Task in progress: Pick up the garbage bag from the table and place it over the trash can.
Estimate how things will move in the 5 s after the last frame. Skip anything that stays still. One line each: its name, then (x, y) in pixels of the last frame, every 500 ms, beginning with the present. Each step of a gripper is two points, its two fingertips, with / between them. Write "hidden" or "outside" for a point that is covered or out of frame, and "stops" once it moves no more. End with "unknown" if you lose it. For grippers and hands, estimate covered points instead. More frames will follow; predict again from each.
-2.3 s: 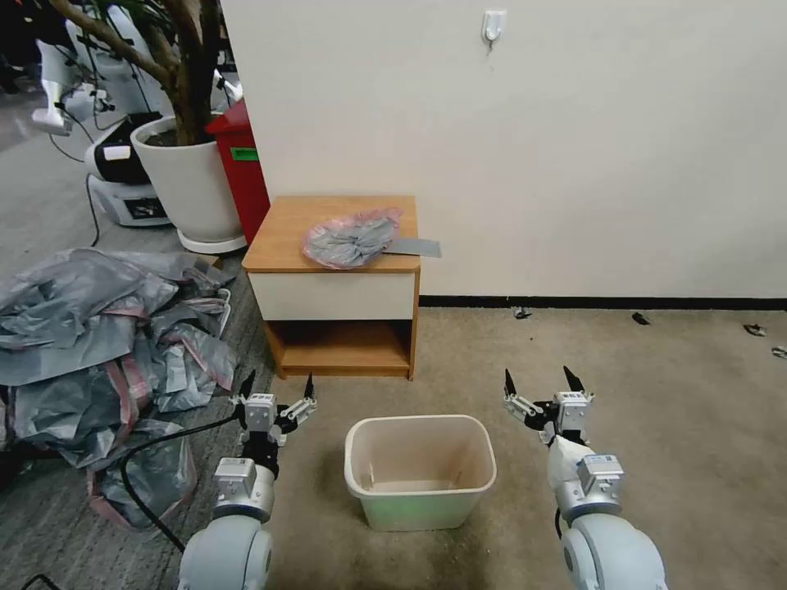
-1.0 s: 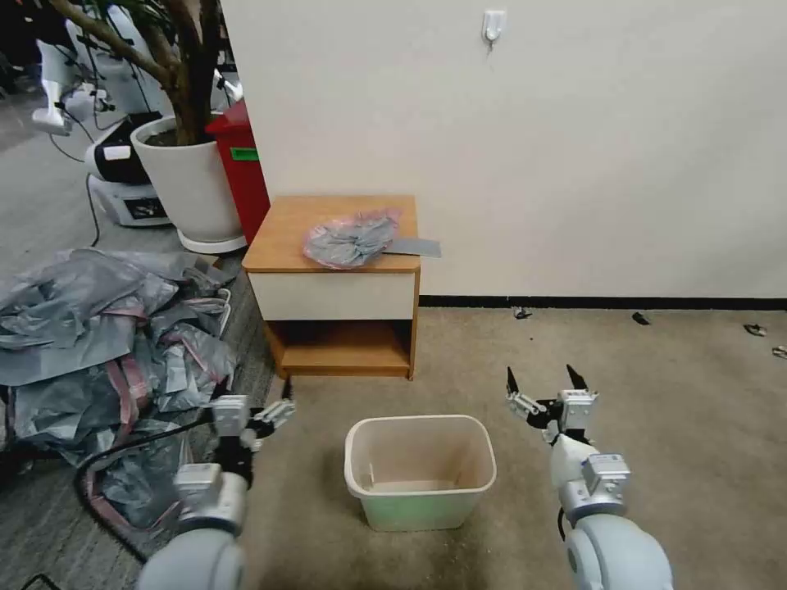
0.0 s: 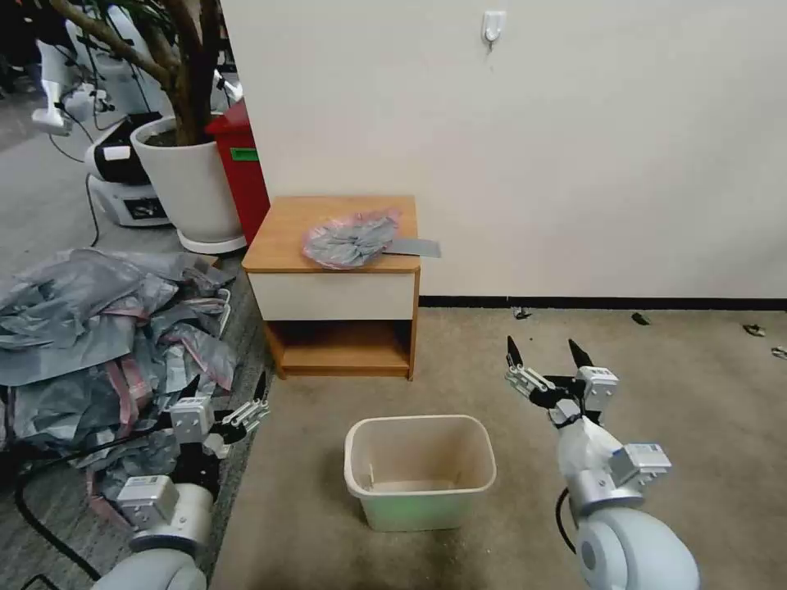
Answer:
gray garbage bag with pink trim: (360, 240) (360, 240) (360, 240) (360, 240) (360, 240) (360, 240) (360, 240) (365, 245) (355, 309) (342, 389) (341, 441)
robot's left gripper: (200, 379)/(264, 375) (200, 384)/(263, 379) (198, 382)/(261, 375) (191, 386)/(254, 375) (186, 388)/(251, 378) (185, 389)/(249, 378) (184, 390)/(249, 380) (186, 393)/(251, 383) (194, 391)/(257, 381) (198, 389)/(260, 378) (201, 384)/(263, 375)
robot's right gripper: (569, 343)/(510, 338) (509, 322)/(478, 297) (442, 281)/(436, 243) (431, 271)/(421, 238) (428, 264)/(417, 235) (424, 254)/(416, 234) (423, 247)/(421, 241) (429, 250)/(429, 250) (428, 287)/(427, 287) (394, 413)/(394, 413) (418, 432)/(418, 432)

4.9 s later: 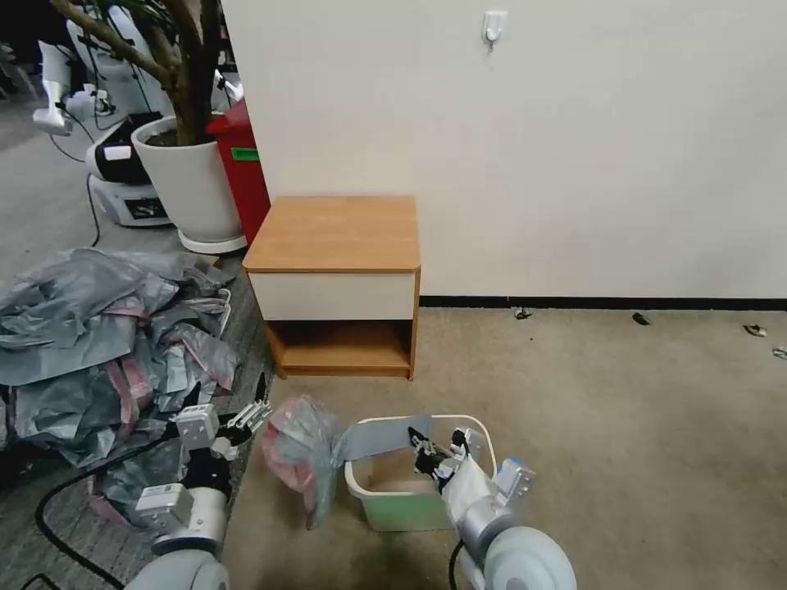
gray garbage bag with pink trim: (331, 452) (346, 453) (348, 457) (357, 456) (369, 454) (369, 454) (369, 452) (370, 449) (374, 449) stops
robot's left gripper: (201, 386)/(263, 376) (202, 382)/(264, 373) (207, 384)/(269, 375) (220, 384)/(281, 377) (271, 367)/(324, 367) (332, 445)/(379, 444) (319, 455)/(368, 454) (324, 460)/(371, 458) (331, 455)/(357, 453) (335, 462)/(359, 460) (331, 462)/(357, 459)
robot's right gripper: (410, 430)/(410, 430) (427, 444)/(427, 444) (451, 444)/(431, 445) (488, 433)/(440, 436) (504, 419)/(453, 419) (509, 418)/(458, 415) (501, 419)/(458, 416) (494, 419)/(459, 417) (494, 418)/(466, 416) stops

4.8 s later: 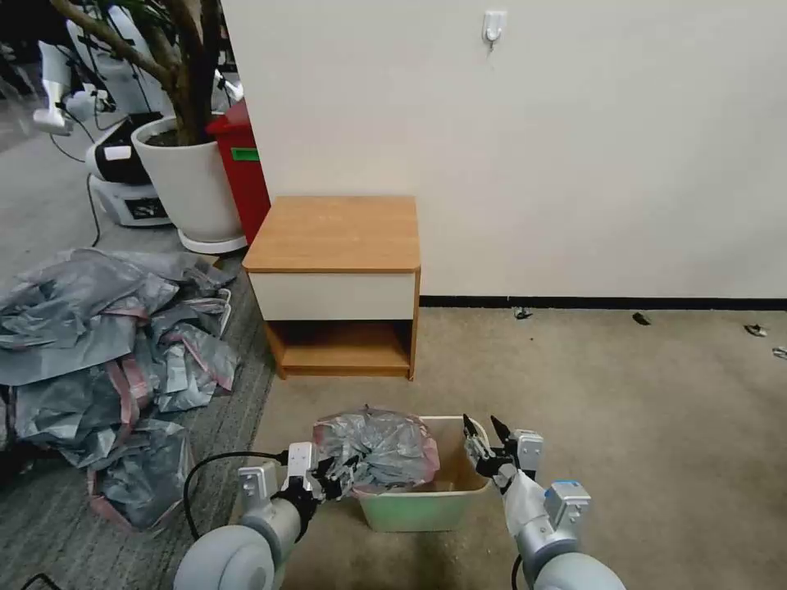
robot's left gripper: (333, 461)/(358, 460) (333, 461)/(359, 456) (331, 460)/(357, 454) (334, 460)/(360, 456) (342, 460)/(364, 456) (353, 456)/(354, 455) (351, 441)/(352, 441) (351, 443)/(352, 443) (356, 446)/(357, 446) stops
robot's right gripper: (494, 420)/(466, 418) (493, 421)/(467, 419) (492, 421)/(468, 419) (491, 423)/(467, 421) (493, 424)/(468, 421) (499, 406)/(474, 405) (446, 423)/(423, 431) (446, 439)/(408, 461) (429, 439)/(394, 455) (413, 443)/(396, 450) (406, 446)/(404, 447)

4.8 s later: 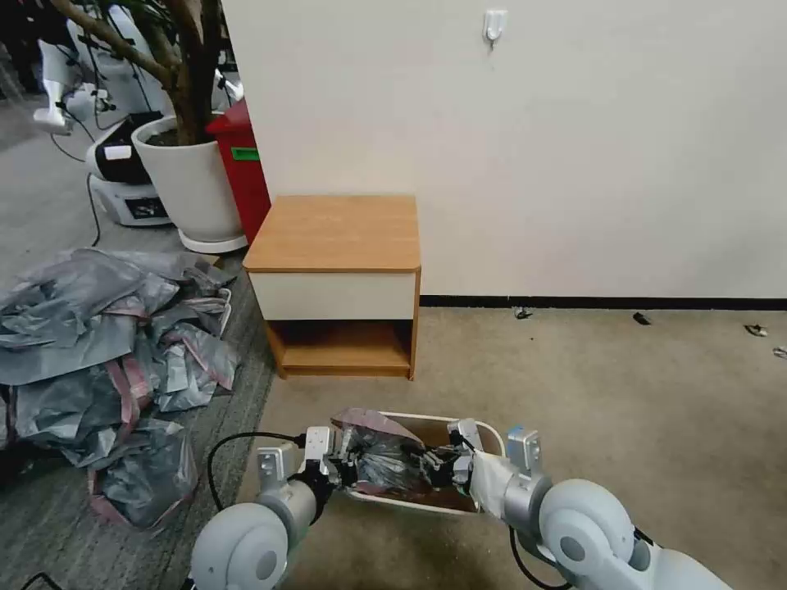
gray garbage bag with pink trim: (381, 452) (382, 455) (386, 454) (395, 449) (407, 450) (403, 447) (398, 435) (385, 418) (372, 401) (364, 392) (369, 392)
pale green trash can: (418, 463) (414, 469) (413, 474) (414, 479) (412, 473) (406, 458) (400, 445) (385, 427) (371, 408) (363, 398) (367, 399)
robot's left gripper: (361, 446)/(362, 446) (359, 450)/(360, 450) (353, 456)/(354, 456) (354, 459)/(355, 459) (351, 453)/(353, 453) (346, 438)/(347, 438) (338, 420)/(339, 420) (325, 408)/(326, 407) (312, 400)/(313, 399) (303, 394)/(304, 394) (308, 399)/(310, 398)
robot's right gripper: (407, 446)/(403, 448) (407, 440)/(406, 440) (407, 423)/(407, 423) (434, 392)/(434, 392) (470, 395)/(469, 395) (481, 405)/(481, 405) (487, 419)/(483, 419) (492, 422)/(486, 422) (496, 384)/(488, 383) (435, 417)/(415, 407) (417, 414)/(396, 402)

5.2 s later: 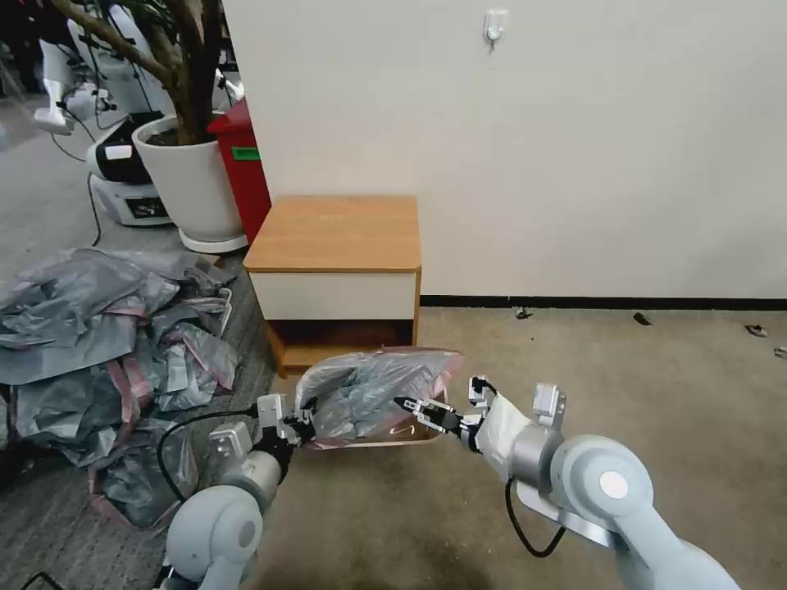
gray garbage bag with pink trim: (373, 393) (380, 395) (379, 395) (376, 392) (367, 384) (366, 376) (368, 370) (375, 380) (363, 386) (354, 388) (355, 394)
pale green trash can: (371, 401) (380, 402) (380, 401) (375, 398) (361, 387) (356, 376) (355, 370) (366, 379) (352, 383) (347, 385) (347, 389)
robot's left gripper: (312, 399)/(313, 399) (321, 401)/(322, 401) (322, 401)/(323, 401) (319, 399)/(320, 399) (304, 390)/(305, 390) (295, 381)/(296, 381) (299, 383)/(300, 382) (310, 398)/(311, 397) (296, 393)/(297, 392) stops
robot's right gripper: (419, 412)/(398, 400) (410, 403)/(393, 392) (399, 398)/(396, 396) (399, 393)/(399, 392) (403, 386)/(403, 386) (415, 393)/(415, 393) (434, 395)/(433, 395) (440, 399)/(440, 399) (452, 414)/(433, 411) (456, 415)/(422, 415) (455, 394)/(427, 388)

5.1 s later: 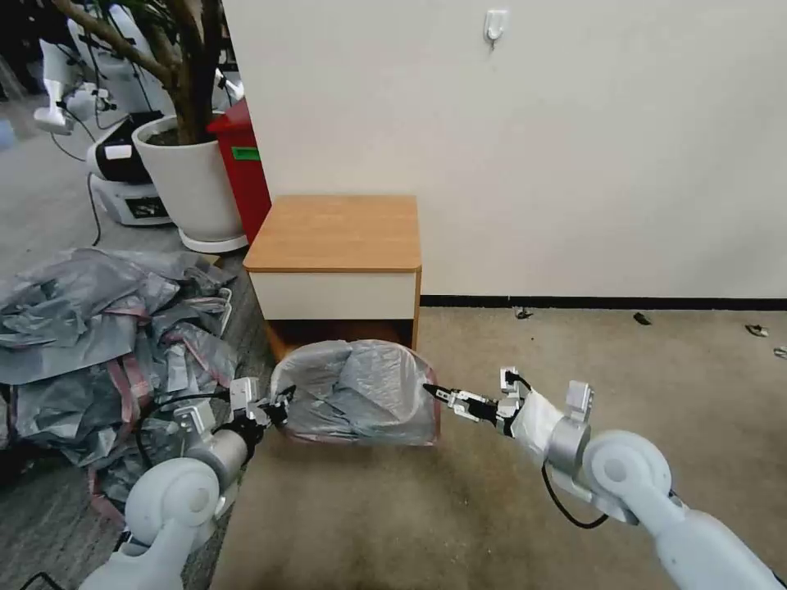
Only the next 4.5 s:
gray garbage bag with pink trim: (355, 395) (356, 396) (357, 398) (359, 399) (363, 401) (367, 405) (370, 409) (375, 414) (378, 417) (365, 397)
pale green trash can: (347, 390) (348, 391) (348, 393) (350, 393) (355, 396) (362, 402) (369, 407) (375, 413) (378, 414) (364, 396)
robot's left gripper: (293, 388)/(294, 387) (294, 389)/(295, 388) (295, 389)/(296, 389) (296, 389)/(297, 389) (300, 392)/(301, 392) (307, 397)/(308, 397) (316, 398)/(317, 397) (323, 399)/(324, 399) (323, 399)/(324, 398) (312, 394)/(313, 394)
robot's right gripper: (453, 392)/(427, 386) (442, 387)/(422, 382) (432, 384)/(424, 382) (428, 383)/(428, 383) (432, 385)/(431, 385) (434, 393)/(434, 394) (437, 398)/(437, 398) (434, 402)/(433, 402) (440, 407)/(440, 407) (458, 406)/(458, 407)

